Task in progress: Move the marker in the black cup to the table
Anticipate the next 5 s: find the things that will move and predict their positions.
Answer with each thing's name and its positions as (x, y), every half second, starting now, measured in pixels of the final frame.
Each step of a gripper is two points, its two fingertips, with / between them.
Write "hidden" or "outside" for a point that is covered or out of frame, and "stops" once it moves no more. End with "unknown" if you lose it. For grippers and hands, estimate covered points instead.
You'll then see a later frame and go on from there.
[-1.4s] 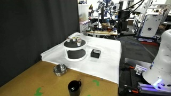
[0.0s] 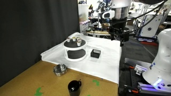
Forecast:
gripper: (112, 40)/(121, 45) (103, 40)/(114, 44) (96, 47)/(109, 50) (95, 49)/(108, 51) (88, 55)/(102, 58) (73, 70)/(88, 71) (65, 76)/(79, 78) (67, 81)/(79, 83) (65, 82)/(78, 84) (66, 85)/(78, 87) (66, 89)/(76, 90)

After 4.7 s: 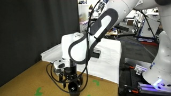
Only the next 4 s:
black and white marker: (72, 89) (72, 89) (72, 88) (69, 86) (68, 77) (77, 68) (85, 67) (88, 73) (87, 78)
gripper: (65, 87)/(77, 89) (67, 90)/(74, 91) (68, 90)/(71, 90) (65, 88)/(68, 89) (64, 79)/(67, 80) (74, 67)/(76, 68) (83, 68)/(85, 68) (87, 73)/(88, 74) (86, 78)/(88, 79)

